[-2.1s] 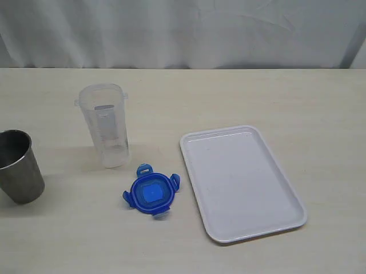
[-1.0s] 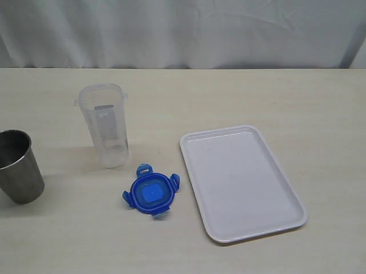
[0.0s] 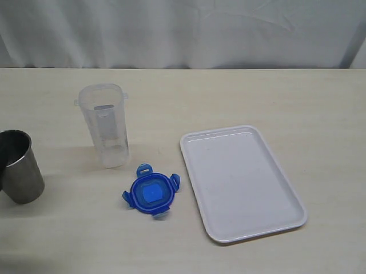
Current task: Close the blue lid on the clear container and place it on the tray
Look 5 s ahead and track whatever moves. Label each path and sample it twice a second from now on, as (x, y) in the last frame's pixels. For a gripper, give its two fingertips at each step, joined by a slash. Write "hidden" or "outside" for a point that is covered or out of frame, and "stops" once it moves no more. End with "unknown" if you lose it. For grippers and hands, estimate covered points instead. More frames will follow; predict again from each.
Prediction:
stainless steel cup: (19, 166) (19, 166) (19, 166) (19, 166) (19, 166) (19, 166) (19, 166) (19, 166) (20, 165) (22, 164) (26, 137)
robot's left gripper: outside/(10, 140) outside/(24, 151) outside/(30, 161) outside/(40, 172) outside/(43, 164) outside/(48, 174) outside/(49, 174) outside/(49, 174) (4, 166)/(43, 173) (12, 167)/(50, 175) (18, 140)/(55, 147)

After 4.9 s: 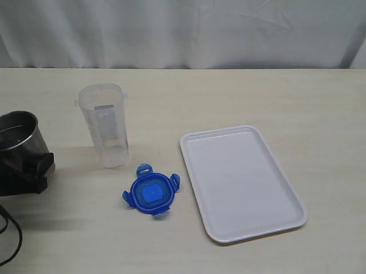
stainless steel cup: (25, 146) (29, 98) (42, 81) (53, 66) (59, 66) (64, 67) stops
robot's left gripper: (15, 148)/(53, 155) (24, 100)/(59, 106) (39, 81)/(71, 93) (51, 64)/(79, 82) (58, 64)/(83, 88) (63, 60)/(83, 92) (64, 57)/(82, 91) (64, 57)/(81, 92) (63, 55)/(80, 91) stops

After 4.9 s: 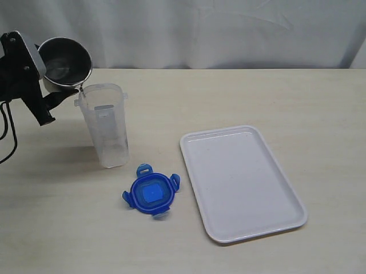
stainless steel cup: (64, 67) (64, 67) (65, 66) (65, 64) (62, 50) (48, 38) (54, 53) (61, 68) (65, 77) stops
robot's left gripper: (61, 55)/(78, 91) (61, 54)/(77, 91) (61, 53)/(77, 90) (66, 51)/(83, 88) (59, 44)/(86, 71) (51, 45)/(82, 52) (53, 47)/(82, 53) (61, 72)/(87, 76) (64, 79)/(90, 85) stops

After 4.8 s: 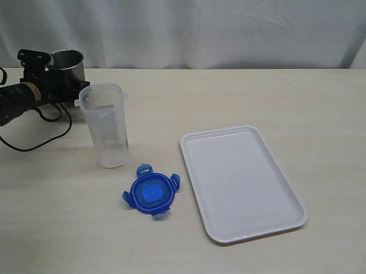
robot's left gripper: (64, 78)/(91, 84) (61, 76)/(94, 84) (55, 83)/(90, 89) (55, 87)/(90, 93) (56, 96)/(90, 102) (36, 94)/(74, 99) outside/(28, 66) outside/(23, 73) outside outside outside

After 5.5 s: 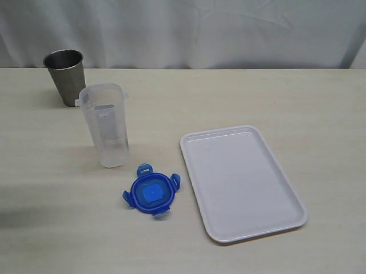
blue lid with four tabs: (152, 192) (152, 192) (152, 192) (152, 192) (153, 192) (156, 192) (160, 192) (161, 201) (162, 210) (155, 208) (133, 174)
robot's left gripper: outside (28, 195)/(48, 188) (82, 210)/(113, 207) (107, 201)/(137, 193) (119, 199)/(148, 189) (133, 197)/(151, 191) (130, 206)/(152, 199) (137, 202)/(141, 201) (140, 209)/(144, 208) (136, 196)/(140, 198) (112, 161)/(115, 165)

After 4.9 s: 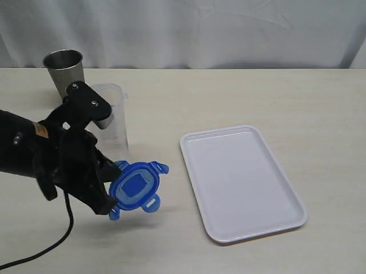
blue lid with four tabs: (134, 186) (124, 108) (95, 30) (75, 12) hidden hidden (67, 5) (89, 23) (93, 22) (94, 29) (101, 34)
robot's left gripper: (117, 169)/(120, 173) (98, 80)/(102, 85) outside/(67, 5) outside outside outside outside outside/(94, 3) outside (79, 4)/(82, 11) (88, 8)/(91, 14)

